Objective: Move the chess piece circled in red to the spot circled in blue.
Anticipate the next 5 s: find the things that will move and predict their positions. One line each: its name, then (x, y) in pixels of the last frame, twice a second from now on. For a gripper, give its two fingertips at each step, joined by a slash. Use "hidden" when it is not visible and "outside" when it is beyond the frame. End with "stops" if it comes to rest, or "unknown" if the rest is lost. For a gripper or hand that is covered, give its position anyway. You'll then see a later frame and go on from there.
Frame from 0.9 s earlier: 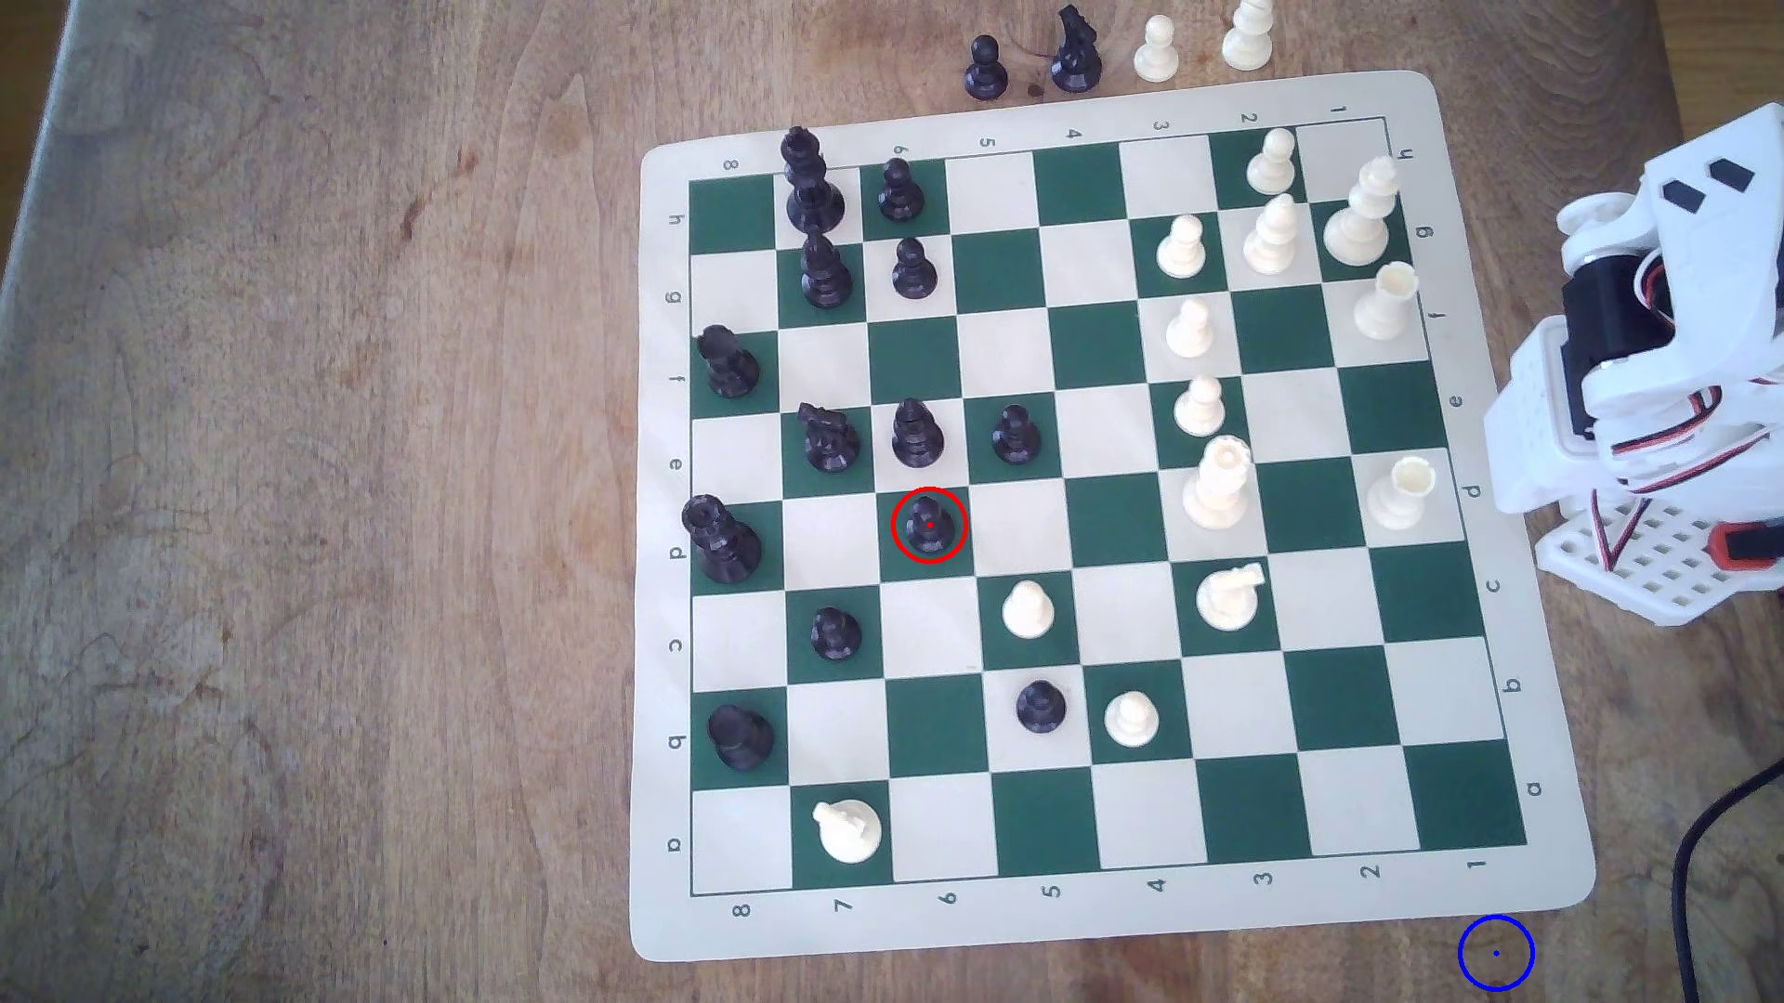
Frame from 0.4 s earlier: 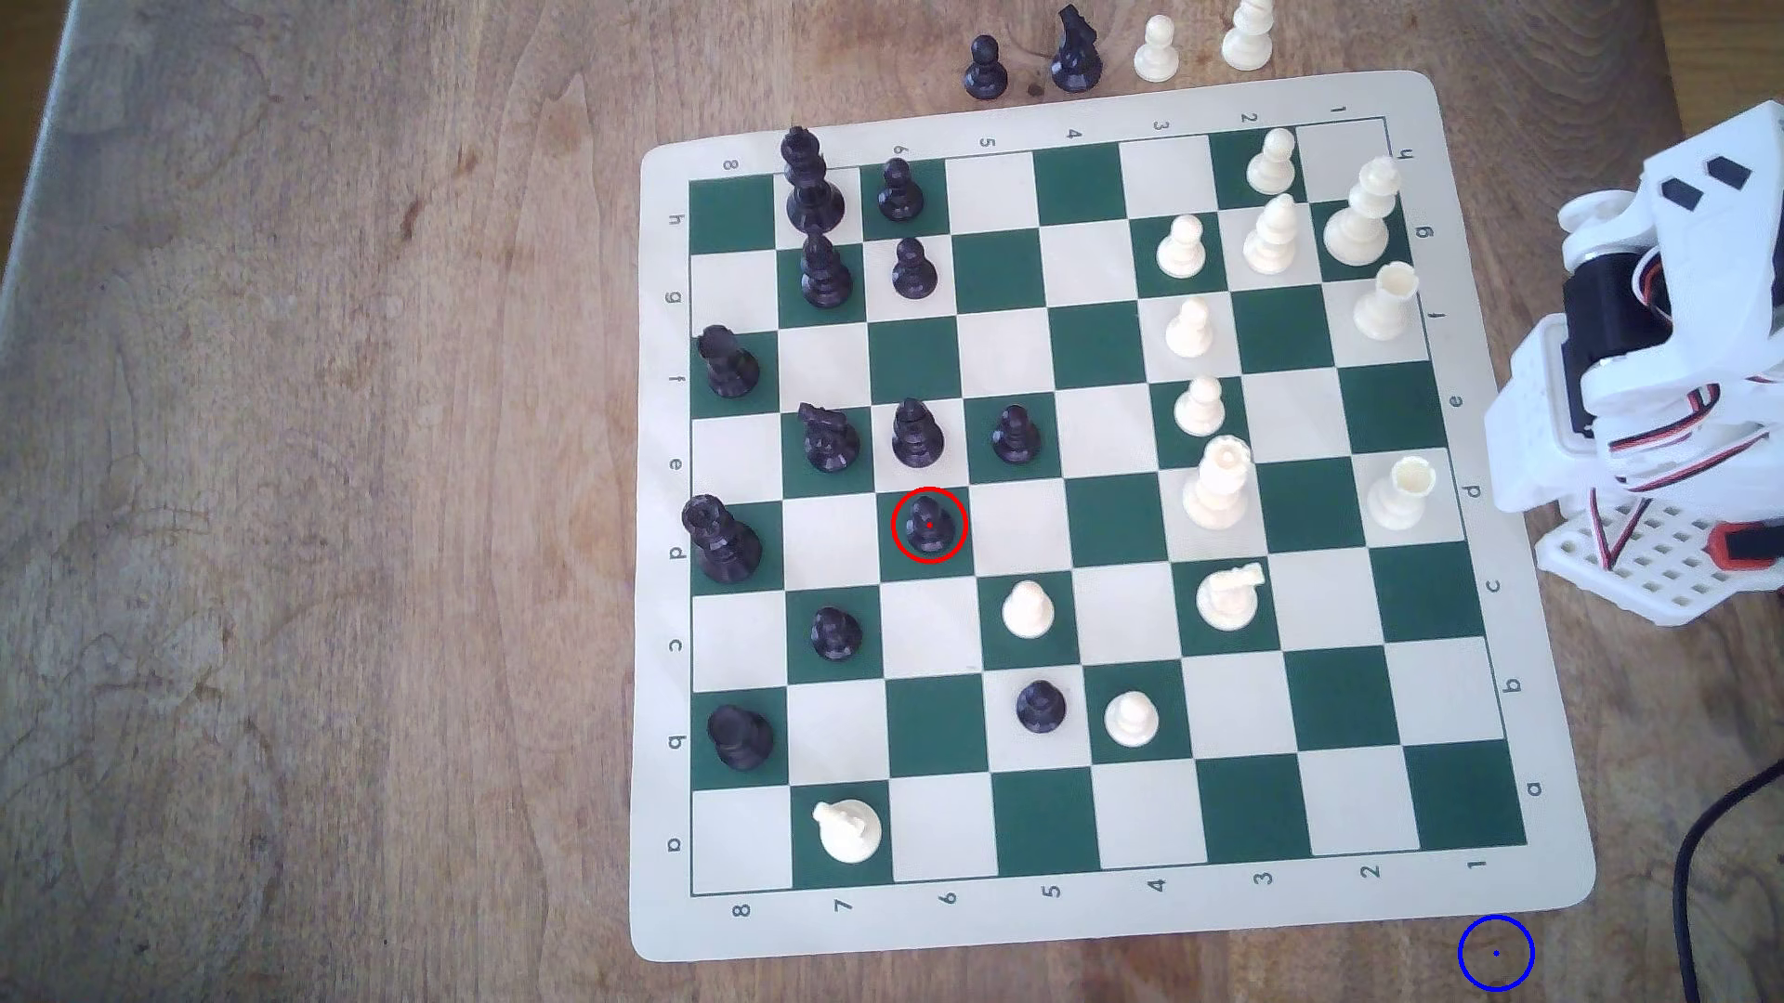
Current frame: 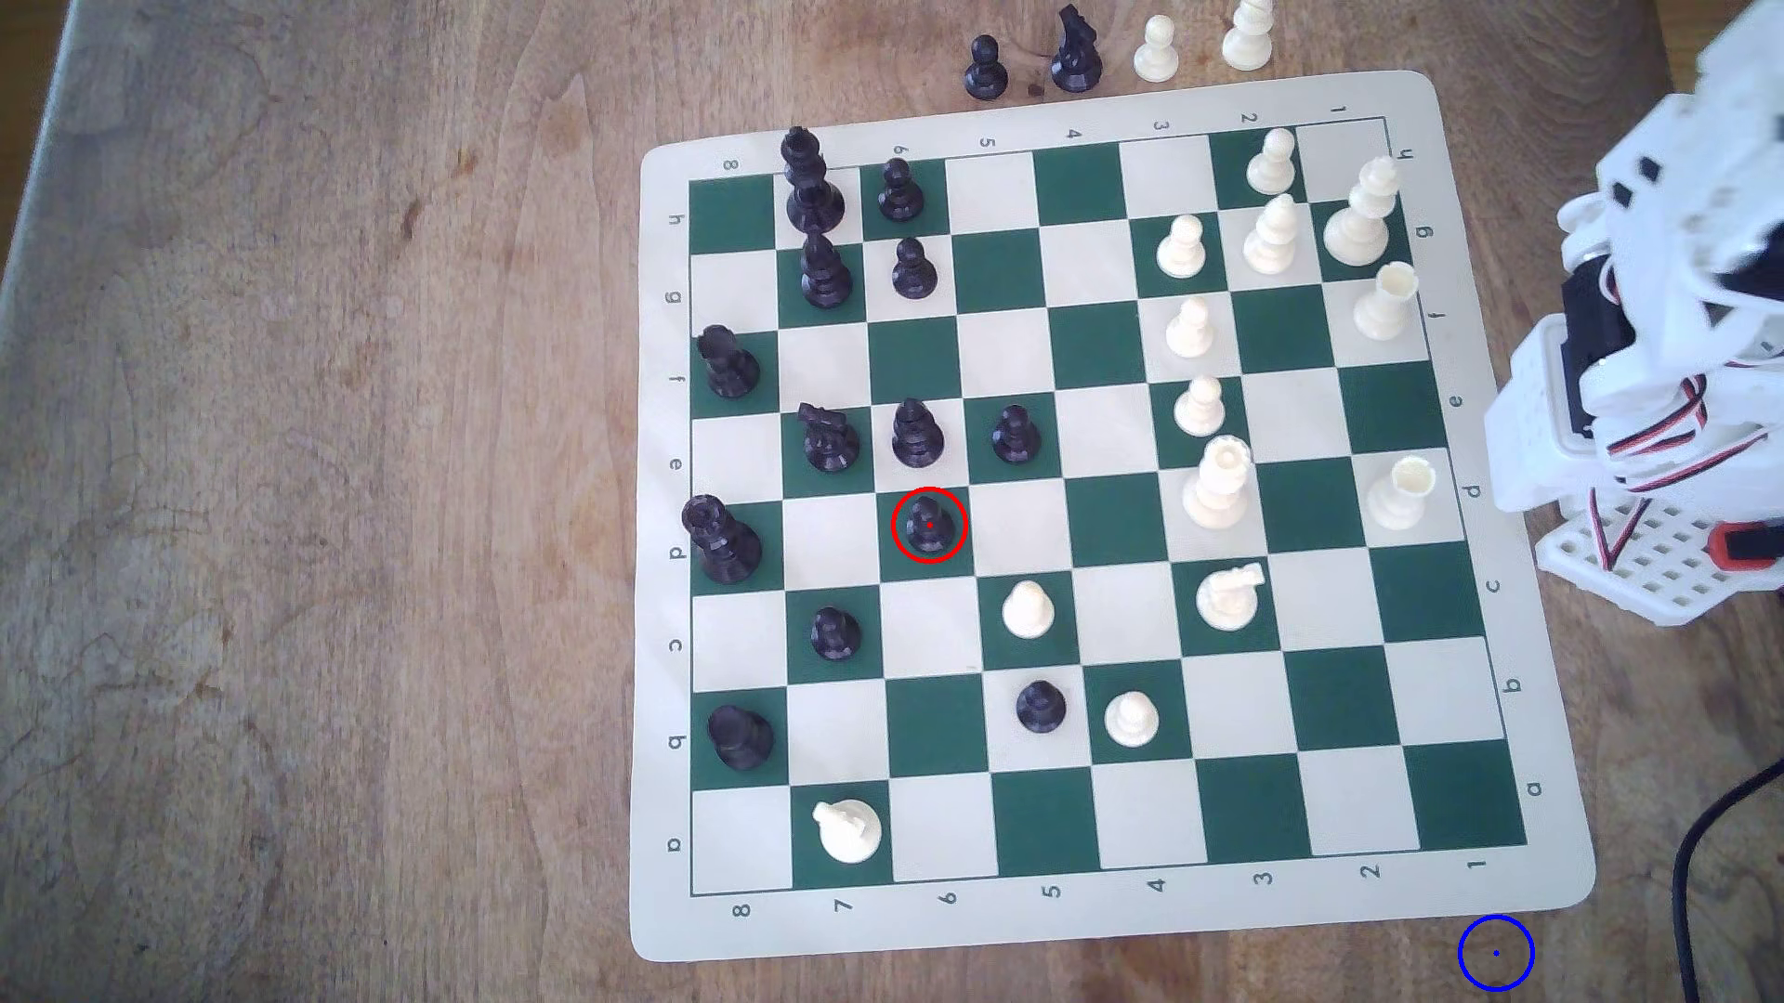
gripper: outside (1152, 92)/(1152, 92) (1097, 250)/(1099, 230) (1077, 413)/(1074, 368) (975, 487)/(976, 449) (968, 542)/(966, 502) (951, 552)/(949, 505) (919, 548)/(918, 502) (911, 548)/(910, 516) (894, 533)/(893, 514) (911, 532)/(911, 512)

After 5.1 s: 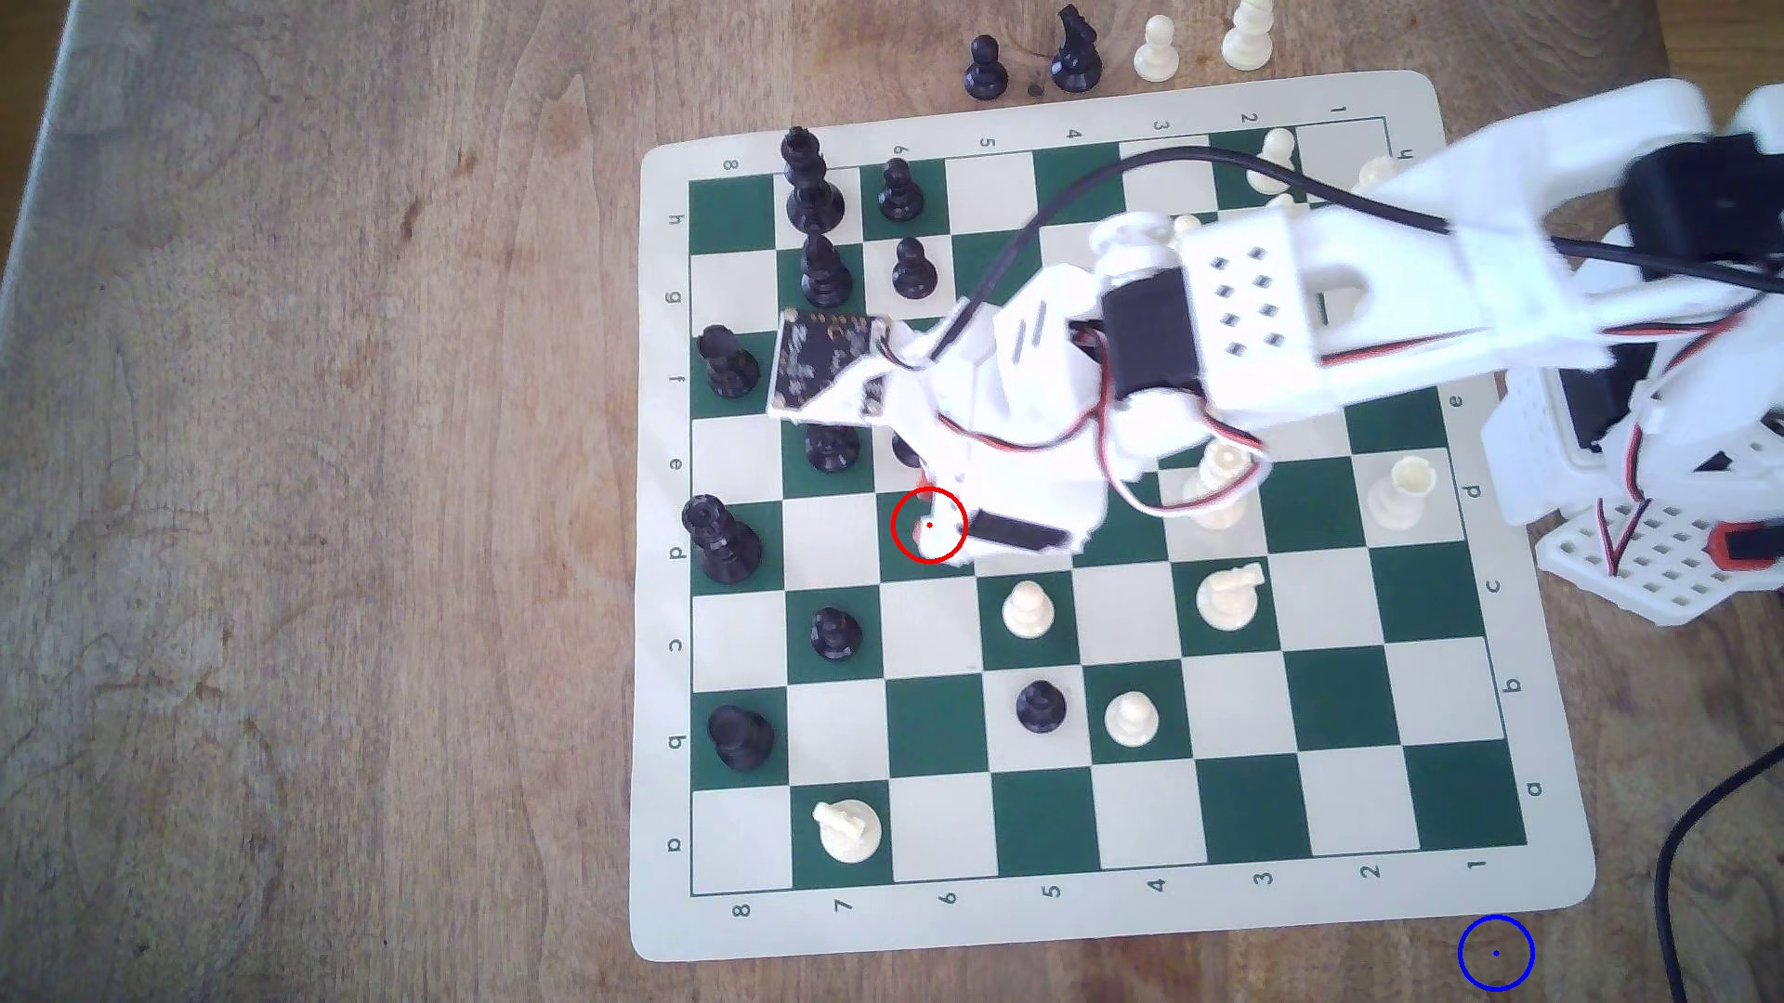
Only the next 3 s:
gripper: (922, 549)/(920, 529) (1048, 681)/(1039, 659) (1432, 897)/(1410, 882) (1509, 999)/(1485, 991) outside (1546, 989)/(1463, 963) (1548, 848)/(1465, 812)

